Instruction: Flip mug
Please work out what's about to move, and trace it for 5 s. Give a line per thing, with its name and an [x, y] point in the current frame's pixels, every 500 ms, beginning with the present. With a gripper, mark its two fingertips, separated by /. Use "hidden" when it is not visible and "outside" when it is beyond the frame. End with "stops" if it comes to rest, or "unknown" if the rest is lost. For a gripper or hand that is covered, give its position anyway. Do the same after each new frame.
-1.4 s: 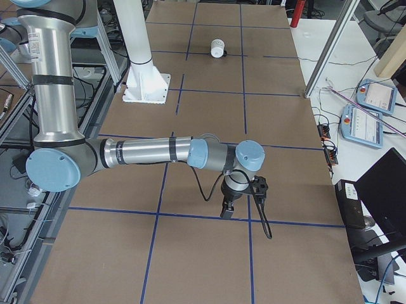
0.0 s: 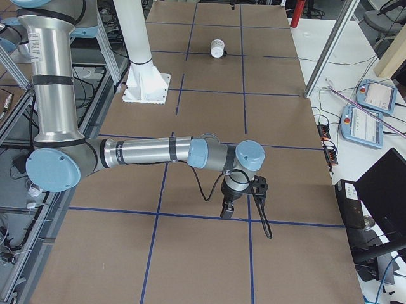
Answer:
white mug: [218, 49] [218, 49] [218, 49] [218, 49] [218, 49] [218, 49] [222, 50] [226, 51] [229, 55] [228, 68] [226, 78]
right gripper: [233, 9]/[233, 7] [227, 18]/[227, 15] [222, 26]/[221, 23] [219, 33]/[218, 30] [219, 38]/[218, 35] [219, 43]/[218, 40] [224, 45]/[222, 43] [228, 47]/[227, 45] [232, 51]/[231, 49] [232, 67]/[231, 64] [232, 77]/[230, 74]

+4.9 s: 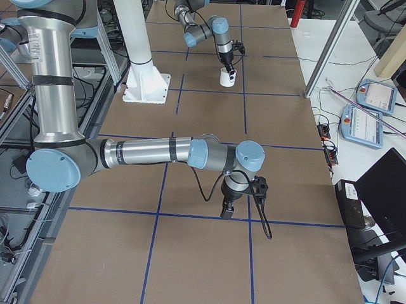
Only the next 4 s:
white mug: [227, 77] [225, 80] [222, 82] stops
right gripper: [232, 79]/[231, 75] [230, 73]/[229, 70] [228, 67]/[227, 64] [229, 54]/[228, 51] [238, 24]/[238, 21] [239, 7]/[239, 4] outside outside outside

